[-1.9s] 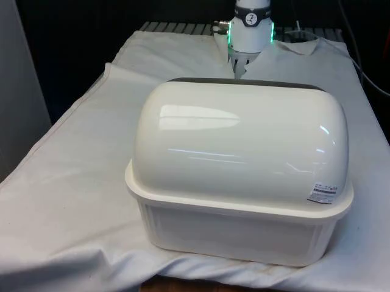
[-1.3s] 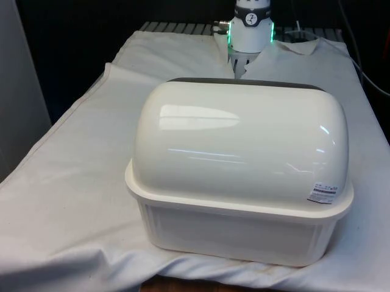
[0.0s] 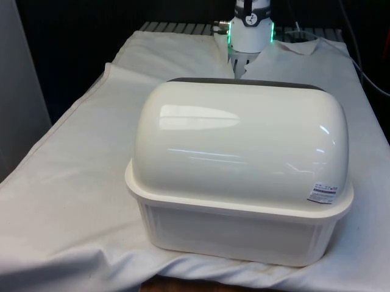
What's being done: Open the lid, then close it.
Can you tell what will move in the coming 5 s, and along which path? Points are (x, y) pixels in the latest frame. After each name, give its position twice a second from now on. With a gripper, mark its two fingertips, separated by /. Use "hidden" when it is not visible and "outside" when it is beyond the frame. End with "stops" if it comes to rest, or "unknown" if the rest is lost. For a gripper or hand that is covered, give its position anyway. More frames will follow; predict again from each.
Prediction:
black two-finger gripper: (246, 15)/(250, 15) (244, 29)/(248, 29) (242, 43)/(247, 43) (239, 61)/(244, 61) (232, 86)/(236, 86) (230, 102)/(234, 102) (235, 106)/(239, 106) (235, 108)/(239, 108) (234, 109)/(239, 109) (234, 101)/(238, 101) (233, 89)/(237, 89)

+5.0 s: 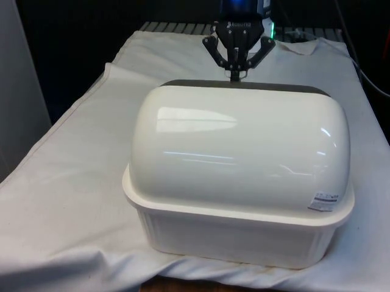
translucent gray lid with copper handle: (244, 103) (244, 105) (243, 109) (243, 109) (243, 109) (243, 109) (244, 110) (247, 110) (249, 111) (249, 105) (247, 107)
black two-finger gripper: (233, 89)/(237, 89) (232, 84)/(237, 84) (232, 83)/(238, 83) (233, 70)/(238, 70) (232, 63)/(238, 63) (232, 58)/(238, 58) (237, 64)/(243, 64) (247, 76)/(253, 76) (257, 88)/(263, 88) (260, 83)/(265, 83) (260, 88)/(265, 88)

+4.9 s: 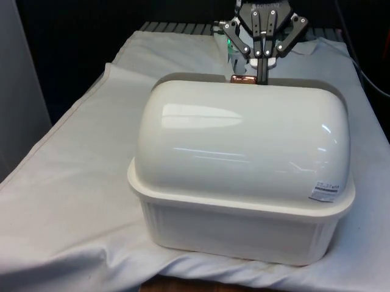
black two-finger gripper: (260, 88)/(265, 88) (259, 90)/(265, 90) (260, 88)/(266, 88) (267, 72)/(272, 72) (273, 63)/(278, 63) (272, 56)/(277, 56) (265, 53)/(270, 53) (264, 66)/(269, 66) (264, 84)/(270, 84) (266, 91)/(271, 91) (272, 89)/(277, 89)

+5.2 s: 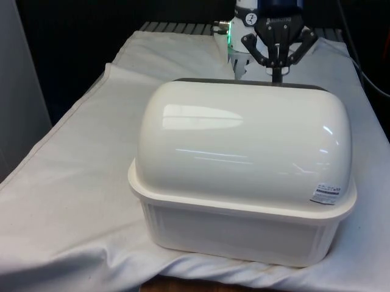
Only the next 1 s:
black two-finger gripper: (274, 89)/(279, 89) (283, 88)/(287, 88) (288, 73)/(292, 73)

